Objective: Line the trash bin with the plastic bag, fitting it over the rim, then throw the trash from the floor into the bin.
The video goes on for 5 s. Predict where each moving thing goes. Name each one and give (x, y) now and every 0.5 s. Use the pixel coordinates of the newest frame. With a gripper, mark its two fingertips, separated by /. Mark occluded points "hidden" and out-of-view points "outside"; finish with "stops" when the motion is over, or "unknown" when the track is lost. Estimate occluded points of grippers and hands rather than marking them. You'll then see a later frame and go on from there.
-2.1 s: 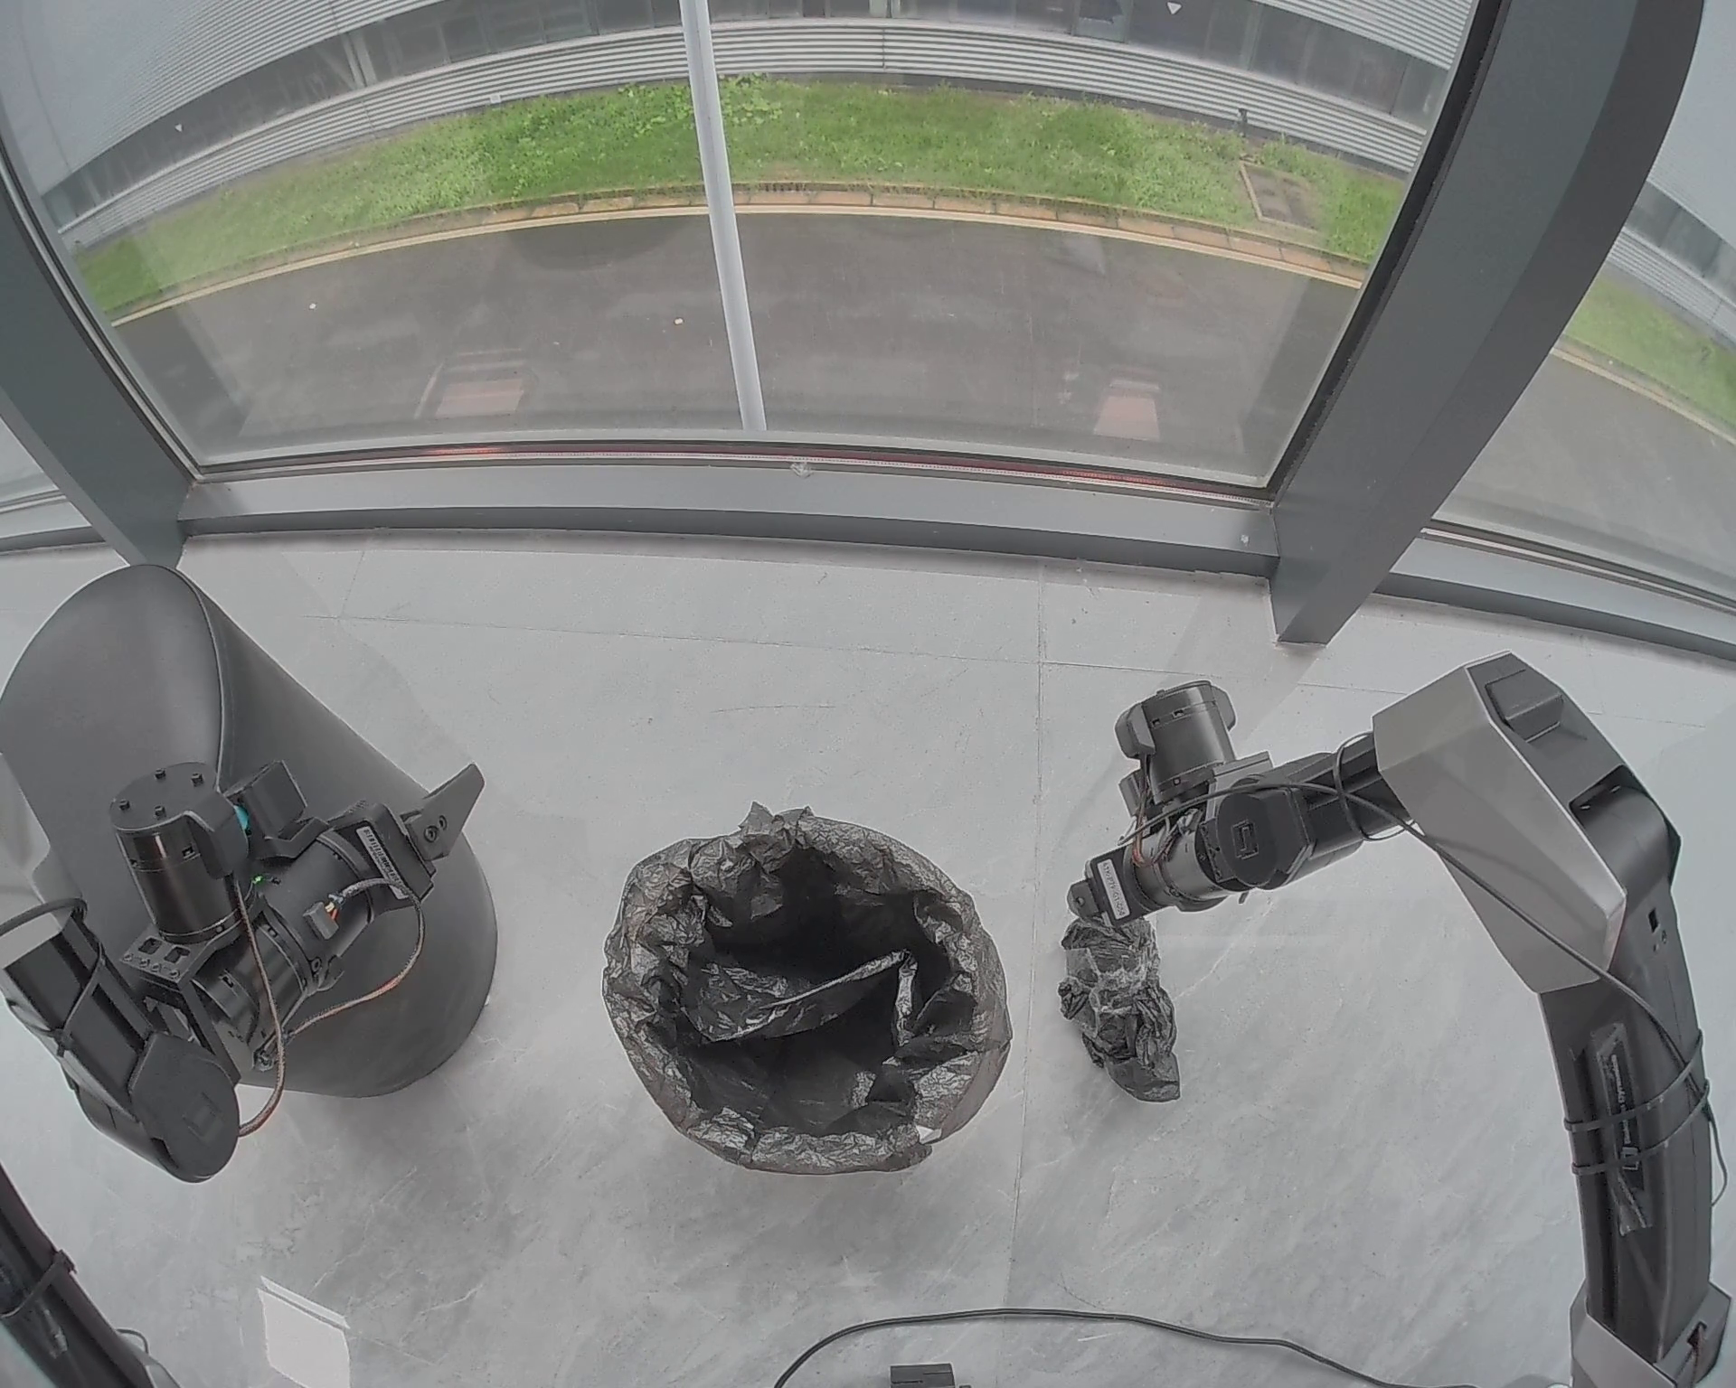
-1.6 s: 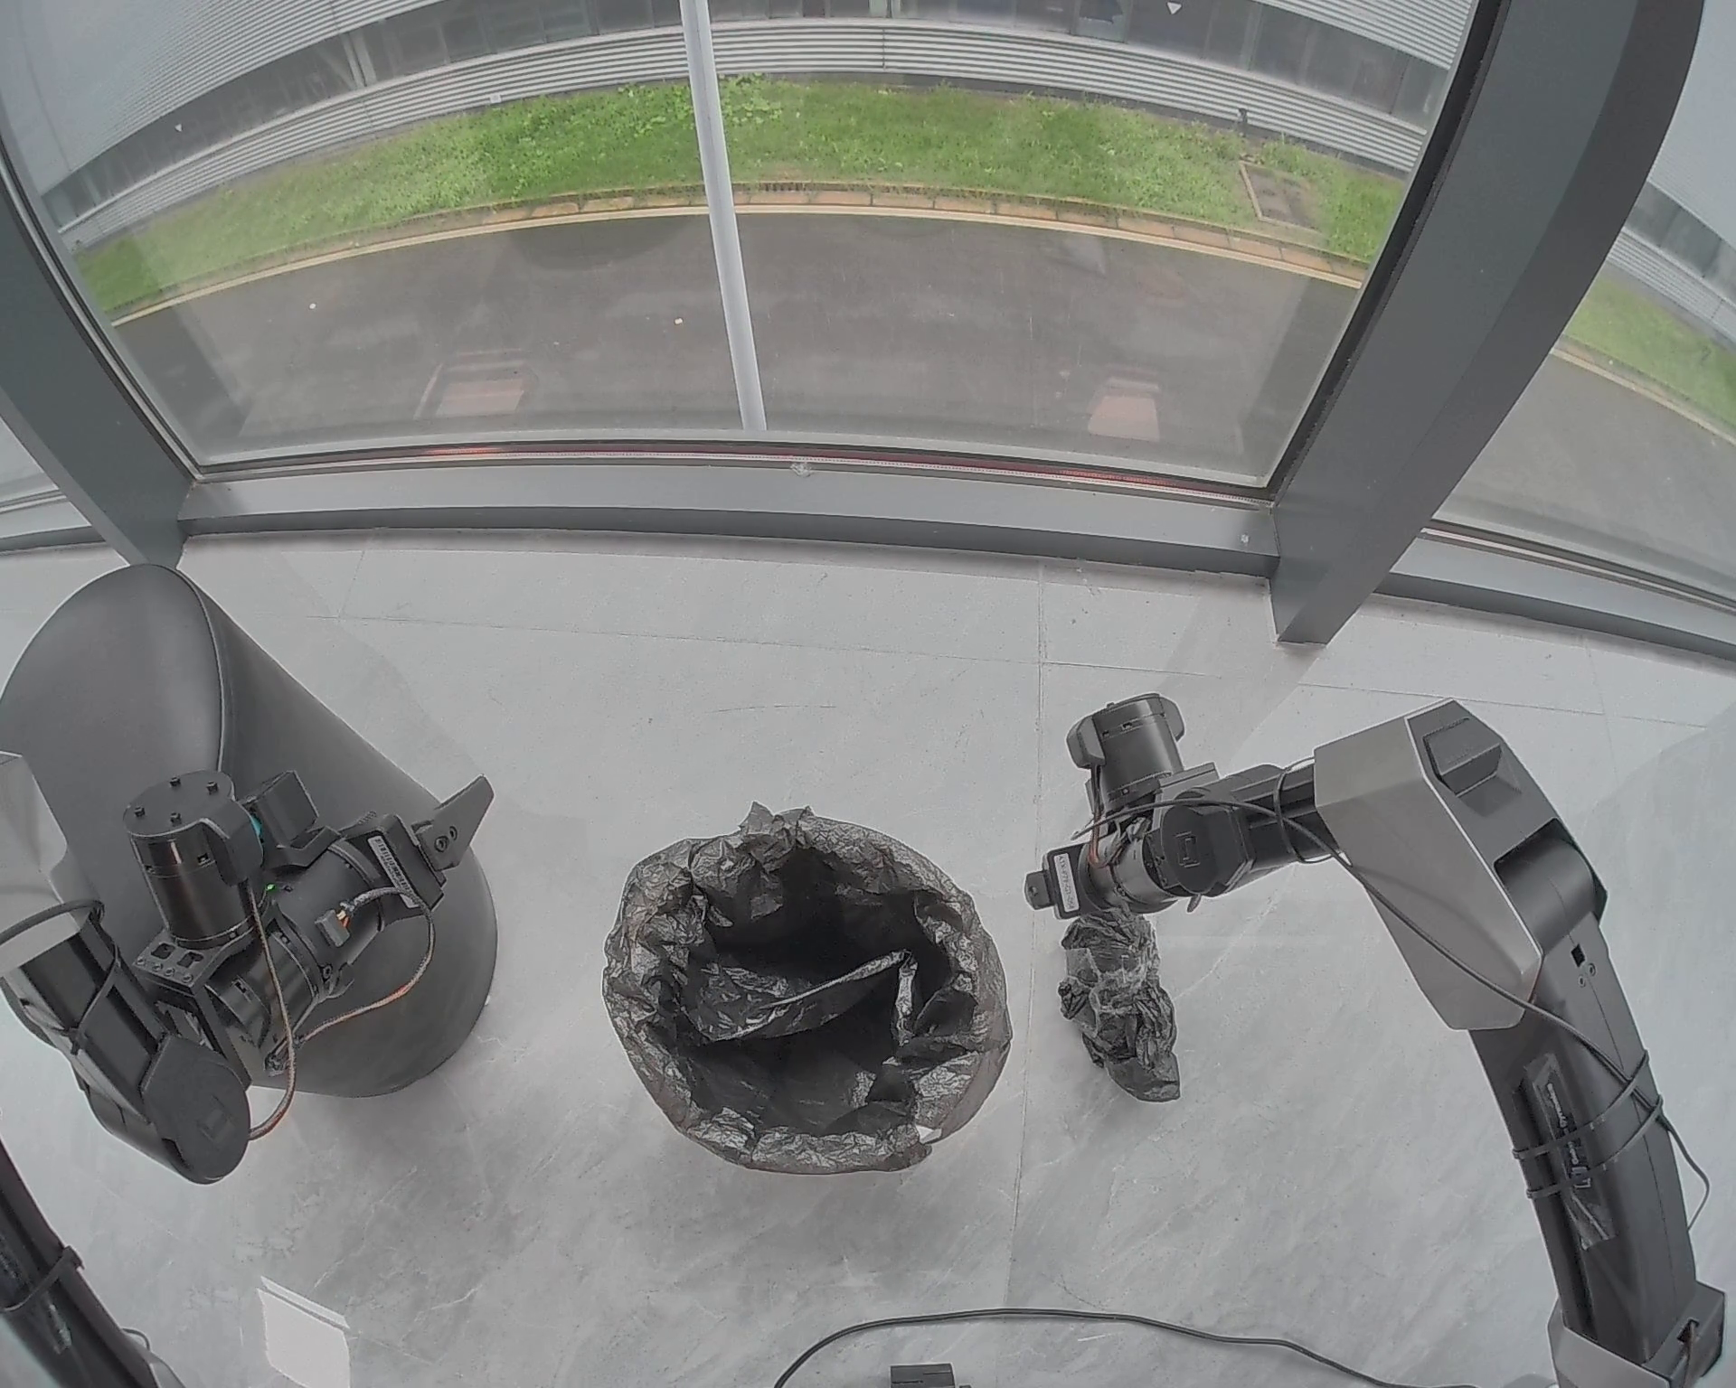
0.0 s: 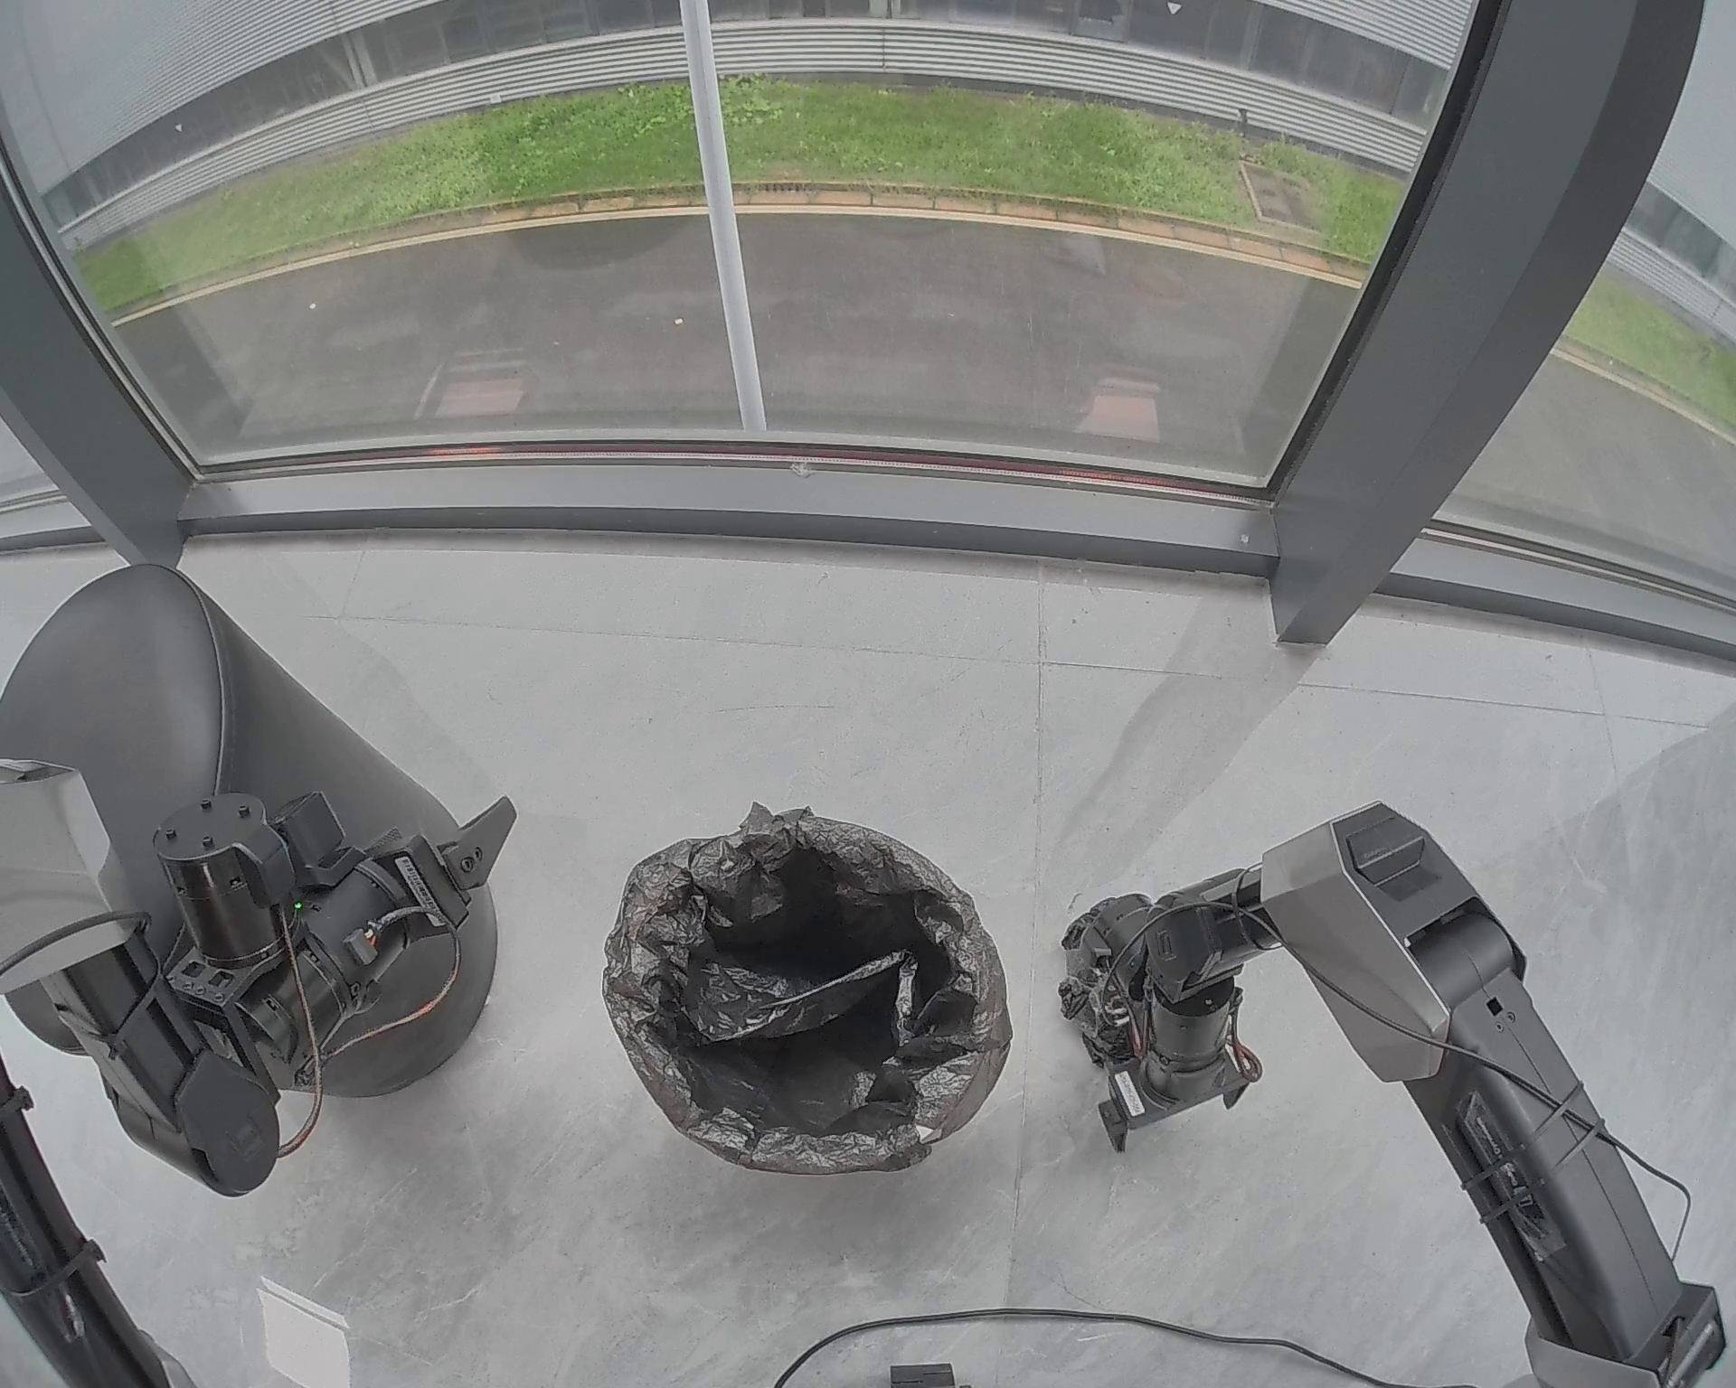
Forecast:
crumpled black plastic trash: (1118, 1000) (1118, 1000) (1118, 1000) (1118, 1000) (1114, 1004) (1108, 990) (1063, 935) (955, 865) (908, 856) (854, 905) (819, 930)
robot's left gripper: (409, 849)/(513, 819) (421, 860)/(525, 833) (421, 860)/(526, 833) (421, 859)/(525, 832) (420, 858)/(524, 831) (420, 857)/(524, 830) (401, 828)/(505, 799) (384, 813)/(490, 785) (326, 791)/(432, 758) (144, 923)/(229, 883) (105, 1153)/(172, 1147)
robot's right gripper: (1123, 1144)/(1223, 1104) (1093, 1140)/(1190, 1096) (1093, 1110)/(1185, 1057) (1090, 1070)/(1181, 1013) (1094, 1042)/(1140, 1012) (1107, 1026)/(1113, 1022) (1074, 926)/(1079, 921) (931, 855)/(937, 847) (917, 838)/(924, 829) (874, 897)/(882, 888) (812, 954)/(820, 945)

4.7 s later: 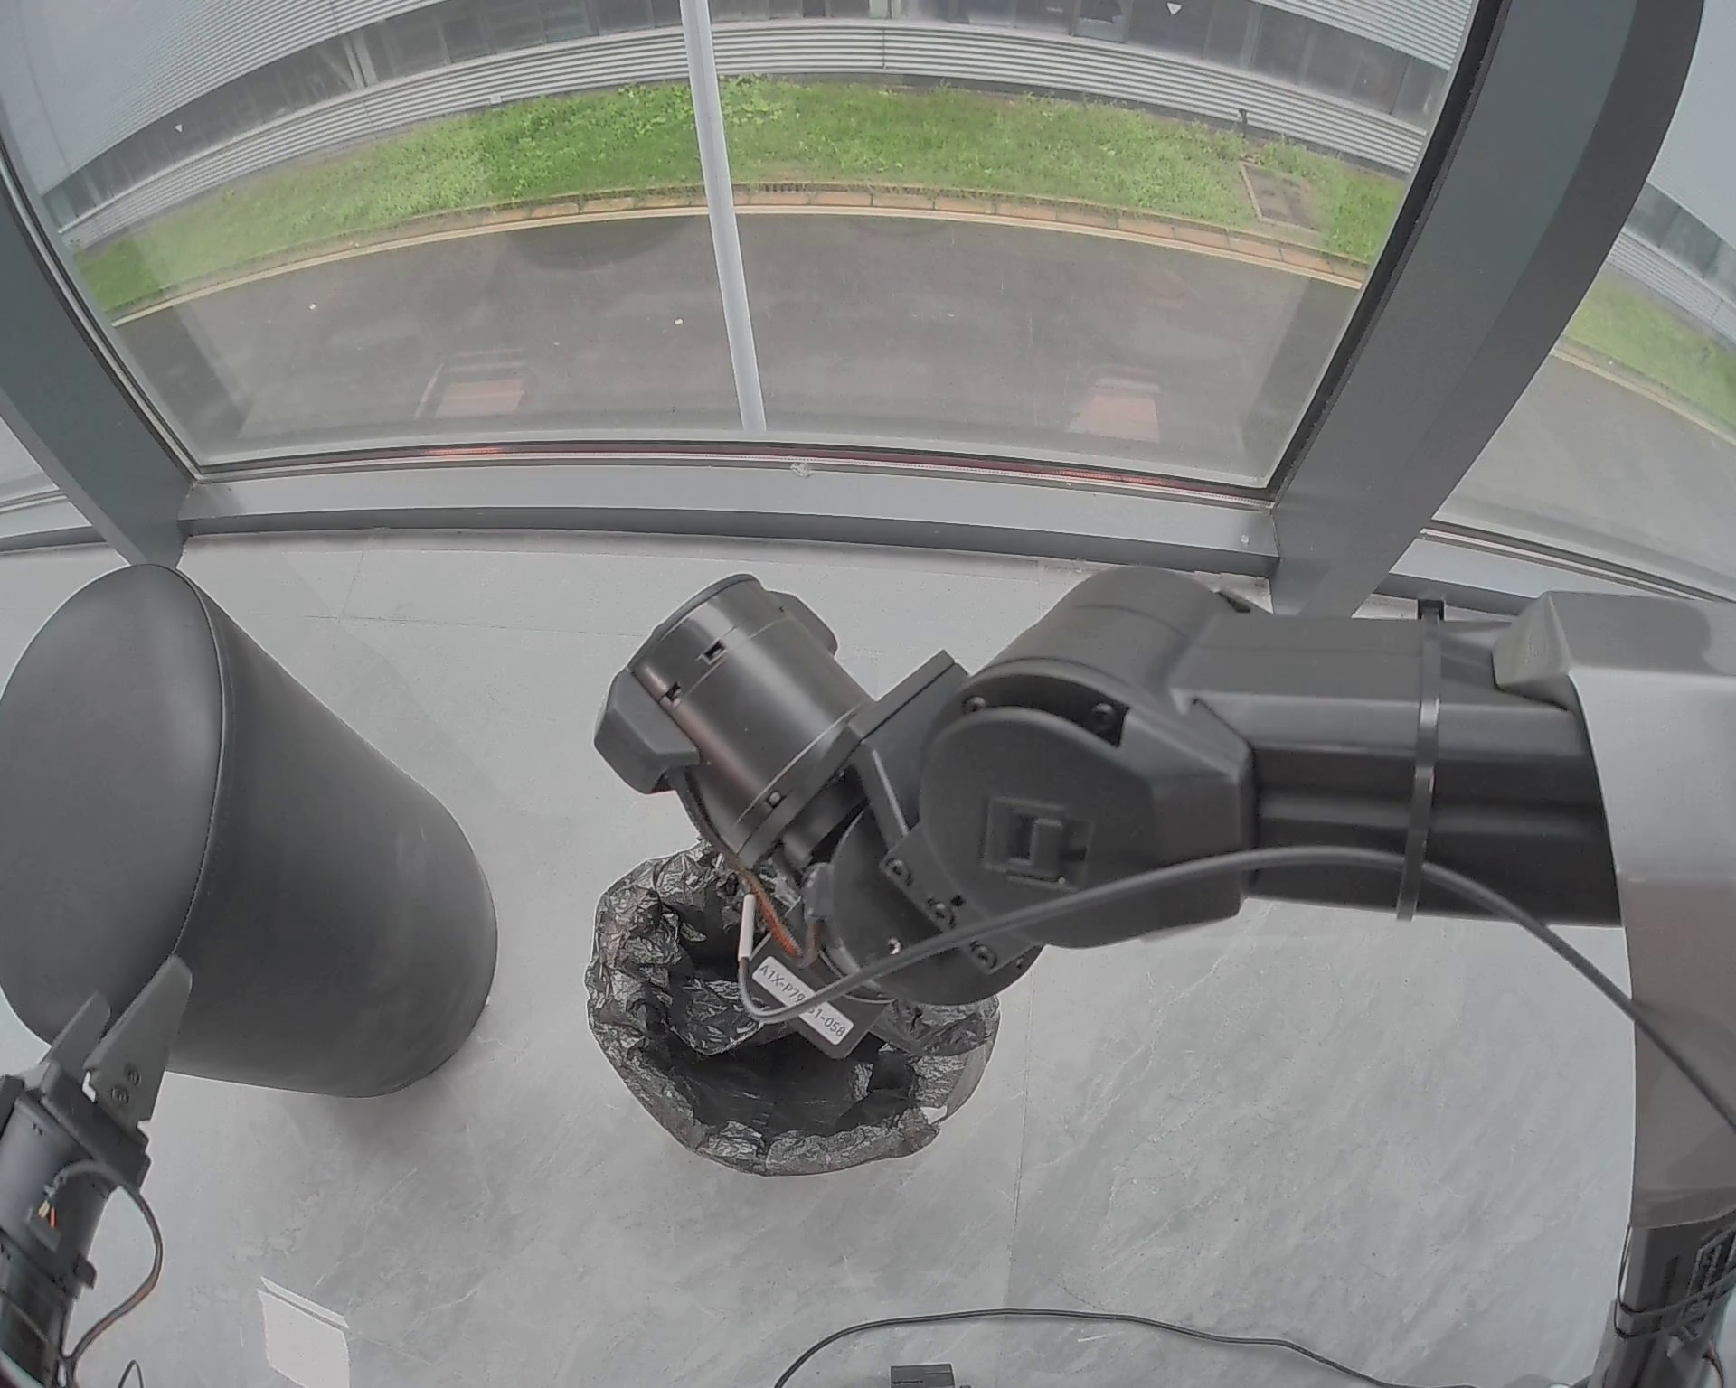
crumpled black plastic trash: (819, 930) (819, 930) (822, 922) (822, 940) (822, 958) (822, 976) (816, 976) (814, 991) (812, 1006) (813, 1019) (815, 1025)
robot's left gripper: (112, 1006)/(184, 972) (74, 1164)/(170, 1195) (40, 1163)/(155, 1203) (25, 1165)/(129, 1187) (77, 1176)/(198, 1237) stops
robot's right gripper: (851, 920)/(859, 911) (805, 971)/(812, 963) (826, 981)/(833, 974) (831, 998)/(837, 991) (821, 1034)/(827, 1027) (824, 1046)/(830, 1039) (792, 1068)/(842, 1011) (755, 1077)/(857, 967) (757, 1096)/(853, 987) (764, 1086)/(848, 987) (819, 1082)/(900, 991)

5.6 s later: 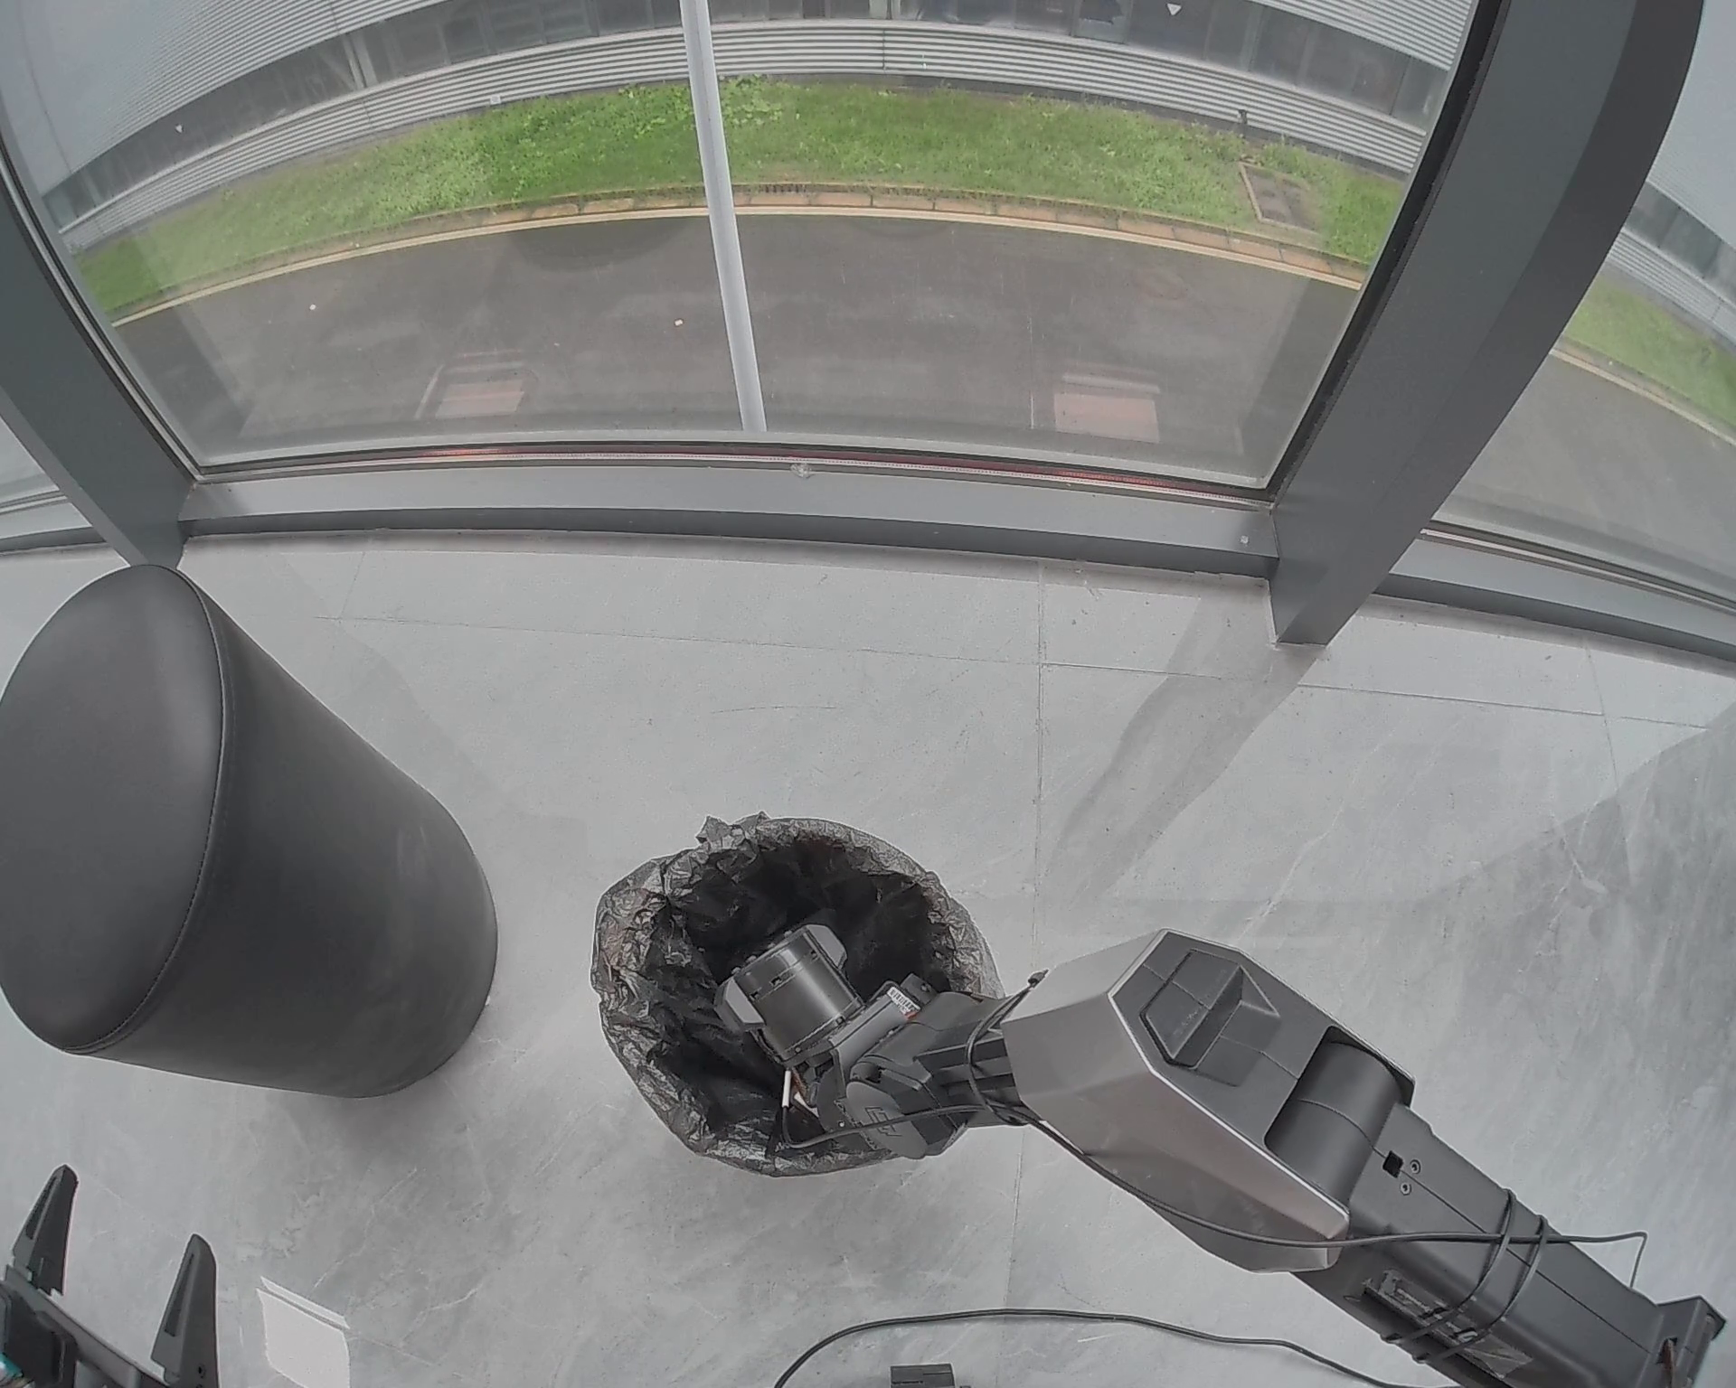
robot's right gripper: (825, 1084)/(906, 995) (764, 1029)/(855, 933) (804, 1064)/(883, 935) (1127, 1130)/(1173, 939) (1264, 969)/(1375, 757) (1599, 707)/(1719, 551) outside outside stops

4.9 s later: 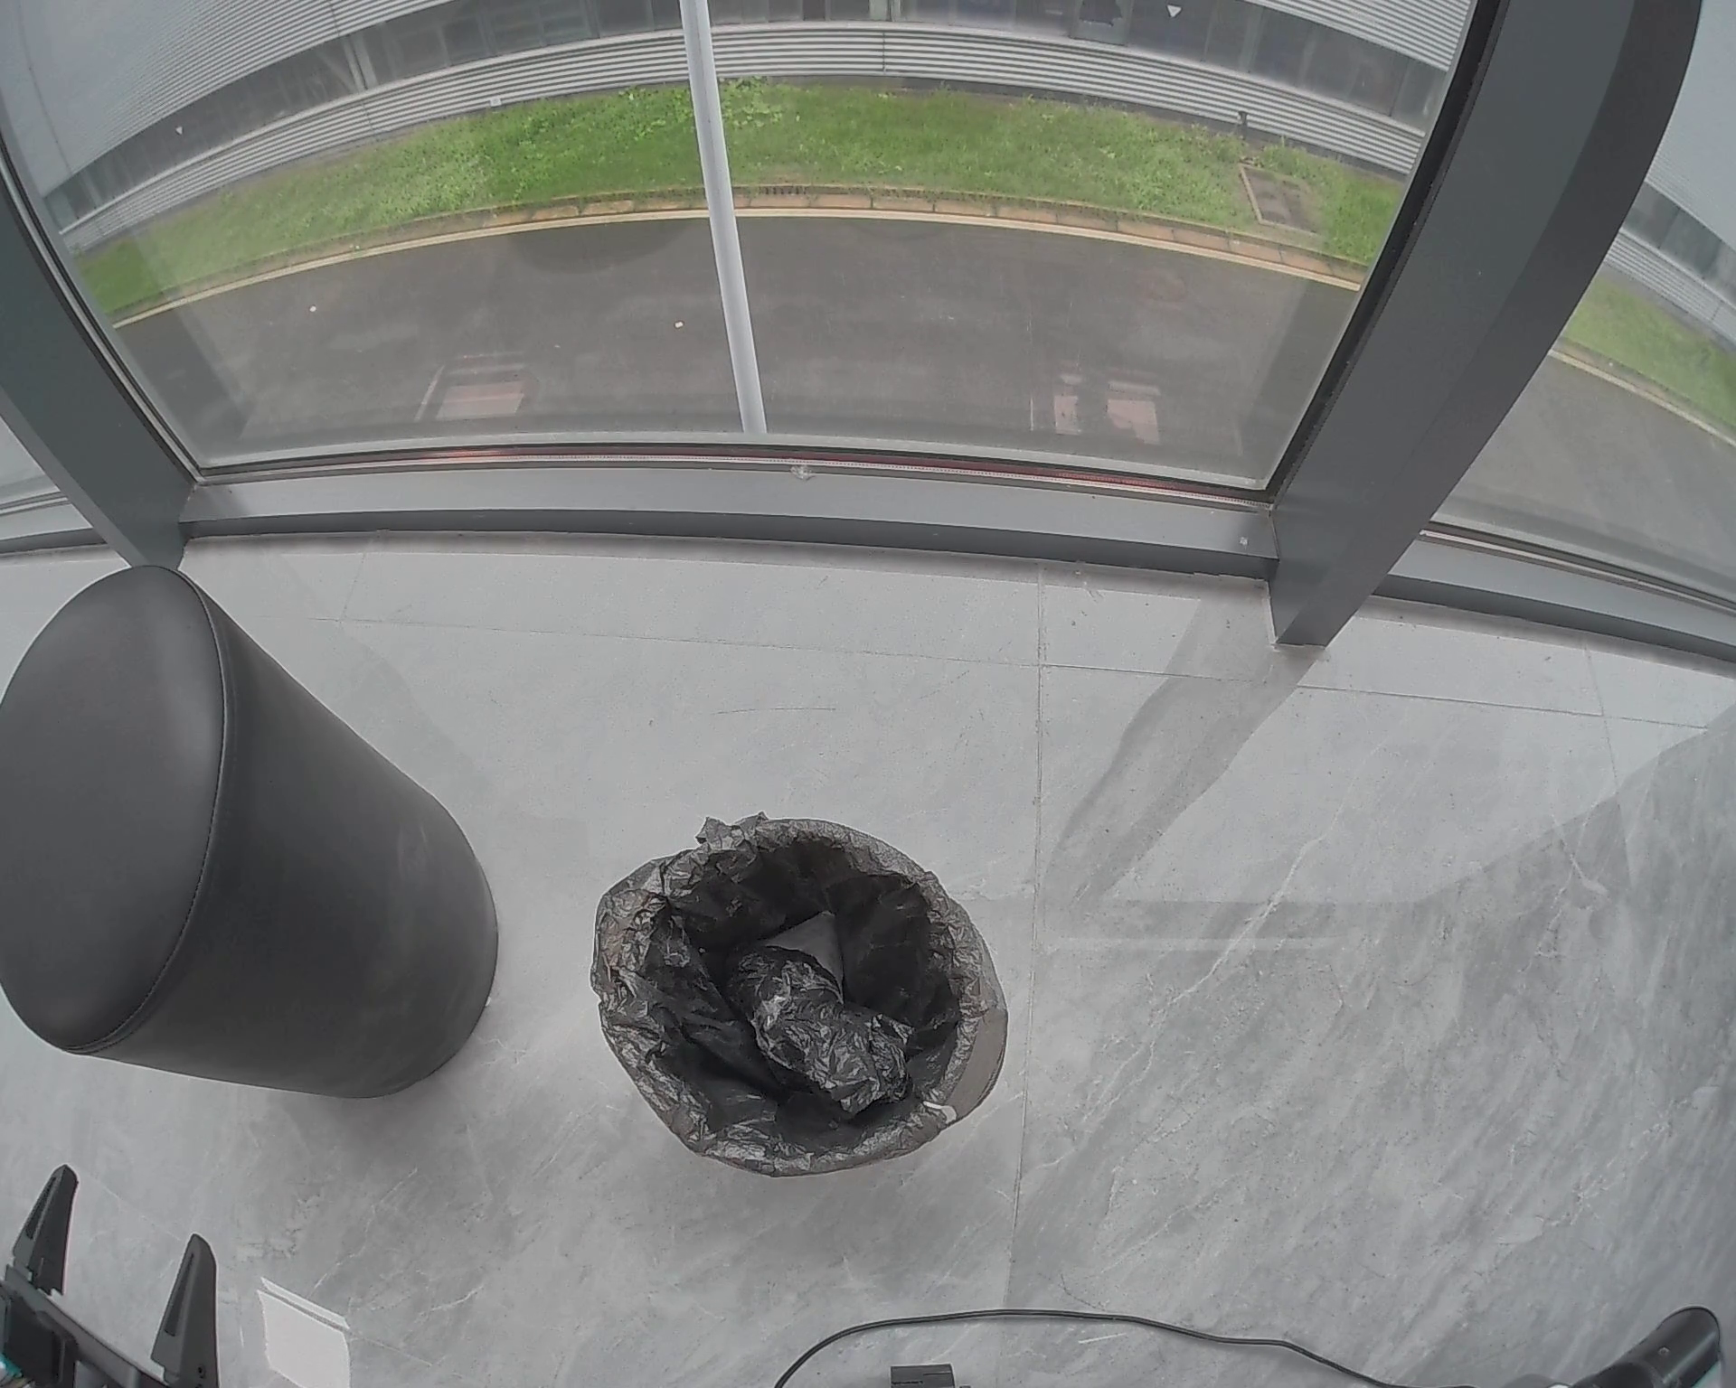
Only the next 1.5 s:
robot's right gripper: outside outside (1653, 1148)/outside (1640, 1162)/(1734, 1096)

